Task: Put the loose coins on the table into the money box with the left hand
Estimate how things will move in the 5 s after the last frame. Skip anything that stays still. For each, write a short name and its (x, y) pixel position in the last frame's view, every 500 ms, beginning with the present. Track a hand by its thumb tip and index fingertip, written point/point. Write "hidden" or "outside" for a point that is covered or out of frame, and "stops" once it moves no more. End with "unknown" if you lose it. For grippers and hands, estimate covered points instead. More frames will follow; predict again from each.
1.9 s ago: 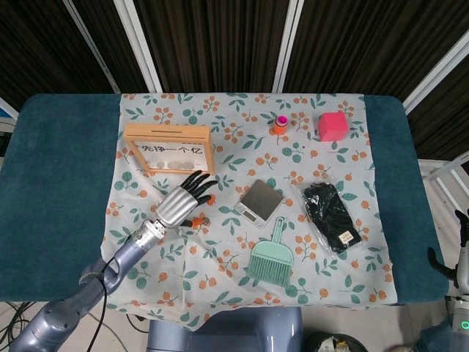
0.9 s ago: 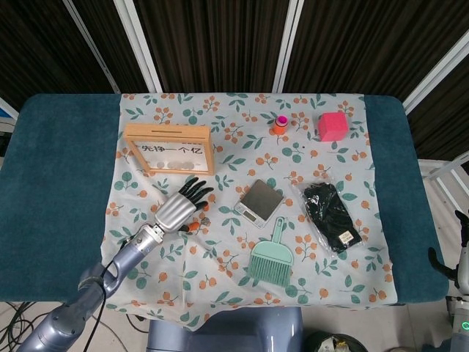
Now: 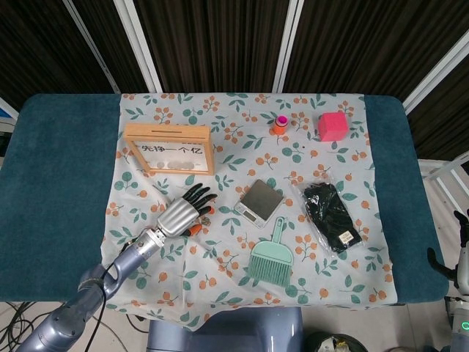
silver coin: (206, 221) (206, 222) (206, 223) (205, 222) (204, 221) (202, 221) (199, 220) (197, 210) (199, 203) (198, 179) hidden
left robot hand: (201, 227)/(211, 213) (204, 226)/(209, 220) (204, 225)/(208, 220) (202, 223)/(207, 220) (201, 223)/(207, 219) (199, 221)/(204, 218) (197, 221)/(200, 218) (196, 212)/(198, 208) (198, 204)/(200, 201) (198, 181)/(200, 177) (186, 150)/(188, 145)

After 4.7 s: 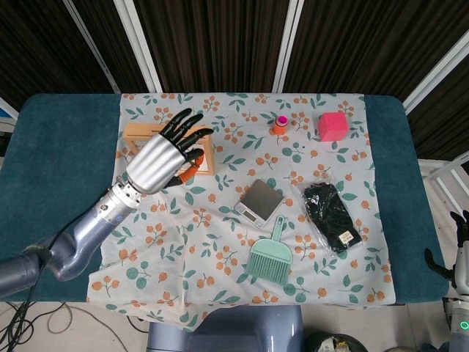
left robot hand: (196, 168)/(199, 163) (179, 138)/(182, 133) (166, 123)/(170, 118) (162, 129)/(166, 124) (161, 132)/(165, 127) stops

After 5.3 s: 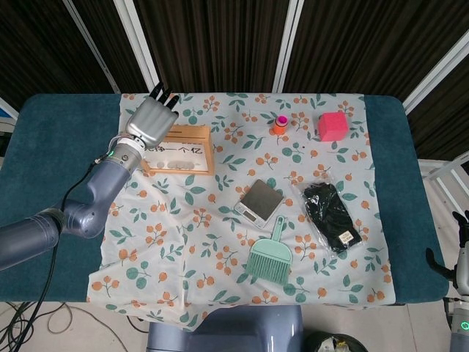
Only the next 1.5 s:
left robot hand: (160, 133)/(169, 125) (163, 130)/(178, 101) (100, 161)/(108, 127) (66, 216)/(67, 179)
right robot hand: (428, 248)/(453, 213) (428, 249)/(452, 212) (424, 246)/(444, 208) (413, 249)/(419, 208)

